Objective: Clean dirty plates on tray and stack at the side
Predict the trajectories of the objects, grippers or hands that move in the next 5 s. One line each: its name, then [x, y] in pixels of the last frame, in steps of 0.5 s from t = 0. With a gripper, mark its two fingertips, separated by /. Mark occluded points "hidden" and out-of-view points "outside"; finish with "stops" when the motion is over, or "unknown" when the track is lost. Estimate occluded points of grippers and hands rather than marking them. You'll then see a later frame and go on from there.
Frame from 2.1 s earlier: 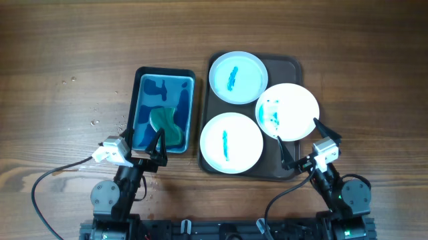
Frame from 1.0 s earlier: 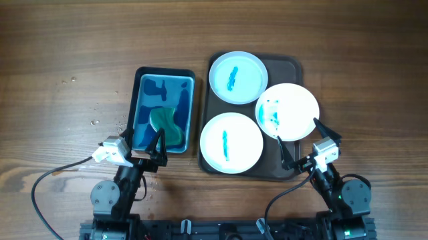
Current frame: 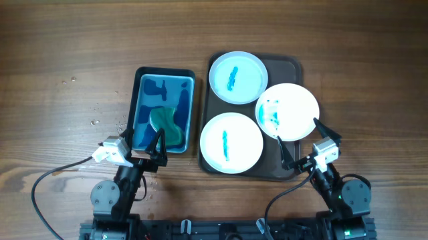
robot's left gripper: [132, 127]/[161, 129] [132, 127]/[161, 129] [136, 125]/[163, 129] [132, 117]/[161, 116] [143, 108]/[171, 93] [151, 130]/[169, 123] [164, 134]/[172, 132] [158, 120]/[169, 116] [151, 125]/[170, 119] [162, 134]/[173, 130] [159, 135]/[173, 129]
robot's right gripper: [279, 137]/[313, 120] [279, 137]/[313, 120] [276, 138]/[310, 119] [284, 143]/[319, 117] [277, 111]/[309, 95] [259, 136]/[277, 135] [257, 138]/[276, 139] [257, 134]/[277, 136] [257, 134]/[277, 136] [263, 136]/[284, 139] [261, 140]/[275, 142]

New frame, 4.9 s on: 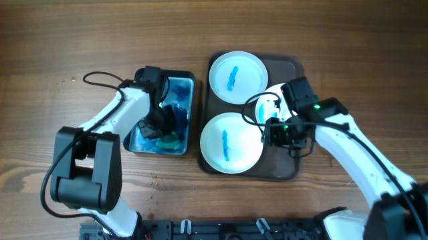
white plate: [231, 143] [231, 143] [231, 143] [231, 143] [232, 139] [233, 133] [233, 132] [233, 131] [233, 131] [233, 130] [234, 126]
pale blue plate with blue streak: [238, 77] [238, 77] [238, 77] [238, 77] [238, 77] [238, 77] [239, 76] [241, 75] [241, 75] [241, 74] [243, 70]
green sponge: [167, 135] [164, 133] [163, 134] [164, 123] [185, 117] [220, 119] [222, 121] [223, 124] [239, 129] [211, 133] [230, 123]
robot's left gripper: [164, 135]/[170, 133] [157, 125]/[174, 119] [165, 132]/[165, 132] [163, 117]/[163, 117] [176, 103]/[176, 103] [222, 116]/[223, 116] [216, 129]/[216, 129] [232, 122]/[232, 122] [242, 133]/[242, 133] [210, 133]/[211, 133] [232, 118]/[232, 118]
robot's right gripper: [262, 140]/[277, 142] [262, 144]/[276, 146] [259, 146]/[274, 148] [254, 139]/[265, 140] [260, 140]/[261, 140] stops

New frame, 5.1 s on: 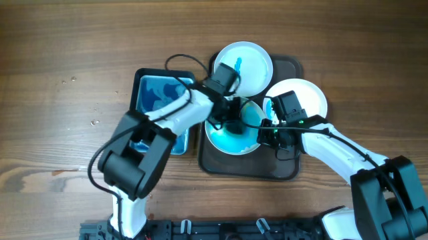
white plate: [235, 125] [235, 127] [234, 128] [234, 129] [234, 131] [227, 120] [195, 96] [173, 80] [165, 65] [170, 79] [171, 78]
green sponge: [233, 121] [246, 127] [231, 131] [207, 128] [180, 124] [156, 126] stops
robot's left gripper: [240, 118]/[241, 118] [250, 129]/[250, 129] [237, 138]/[237, 138] [213, 131]/[213, 131] [161, 108]/[161, 108] [144, 124]/[158, 117] [104, 122]/[127, 99] [100, 126]/[125, 100] stops
robot's right gripper: [262, 139]/[262, 139] [262, 138]/[262, 138] [262, 138]/[263, 138] [262, 138]/[262, 138] [261, 137]/[262, 137] [266, 112]/[266, 112] [221, 87]/[221, 87] [192, 71]/[193, 71] [191, 68]/[191, 68] [186, 76]/[186, 76] [186, 76]/[186, 76]

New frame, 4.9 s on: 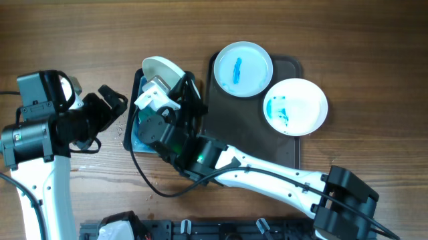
white plate: [170, 79] [172, 75] [180, 77] [197, 92] [309, 54] [379, 103] [359, 102] [339, 101] [333, 101] stops
white plate: [296, 107] [296, 107] [296, 107] [296, 107] [296, 107] [295, 107] [292, 107] [288, 108] [288, 108] [288, 112] [269, 128]
robot's left gripper: [100, 126]/[126, 100] [100, 126]/[126, 100] [100, 126]/[126, 100] [100, 126]/[126, 100] [100, 126]/[126, 100] [100, 125]/[126, 100] [100, 126]/[126, 100] [100, 126]/[126, 100] [100, 126]/[126, 100] [100, 126]/[126, 100] [111, 121]/[138, 100]
robot's right gripper: [186, 76]/[186, 76] [185, 74]/[186, 74] [186, 71]/[186, 71] [217, 77]/[217, 77] [378, 69]/[378, 69] [405, 125]/[405, 125] [357, 122]/[357, 122] [332, 102]/[345, 109] [312, 110]/[322, 114] [312, 122]/[312, 122] [305, 129]/[305, 129]

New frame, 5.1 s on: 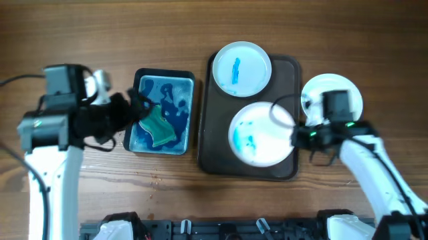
white plate: [262, 134] [252, 141] [246, 145] [246, 145] [246, 145] [246, 145] [246, 145] [246, 144] [245, 141] [244, 137] [243, 135]
green sponge: [157, 125] [158, 127] [161, 132] [163, 137] [161, 135] [160, 135] [162, 136] [162, 127] [179, 115] [196, 103] [227, 115]
robot's left gripper: [125, 122]/[154, 105] [131, 124]/[160, 111] [157, 131]/[162, 128] [153, 137]/[165, 130] [149, 125]/[149, 125] [141, 121]/[159, 112] [159, 136]/[161, 135] [155, 118]/[155, 118] [160, 107]/[160, 106] [186, 102]/[186, 102] [247, 128]/[248, 128]
robot's right gripper: [289, 139]/[290, 139] [283, 128]/[293, 128] [282, 114]/[292, 114] [282, 115]/[292, 115] [281, 114]/[291, 114] [281, 114]/[291, 114] [281, 114]/[292, 115] [281, 120]/[291, 123] [272, 133]/[281, 134] [271, 140]/[272, 140] [272, 140]/[272, 140]

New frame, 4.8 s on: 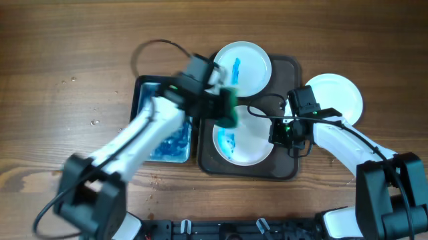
white plate: [243, 135] [243, 135] [244, 133] [244, 132] [245, 132] [247, 128] [249, 127] [249, 128] [248, 129] [248, 130] [251, 128]
green sponge: [227, 109] [227, 124] [238, 126] [252, 131] [238, 136] [235, 126] [253, 124] [249, 124] [229, 120] [208, 116] [174, 128]
robot's left gripper: [230, 110]/[230, 110] [238, 133]/[238, 133] [229, 123]/[229, 123] [261, 139]/[261, 139] [229, 141]/[229, 141] [230, 123]/[230, 123] [260, 125]/[260, 125] [268, 137]/[268, 137] [232, 132]/[232, 132] [219, 117]/[219, 117] [147, 118]/[148, 118]

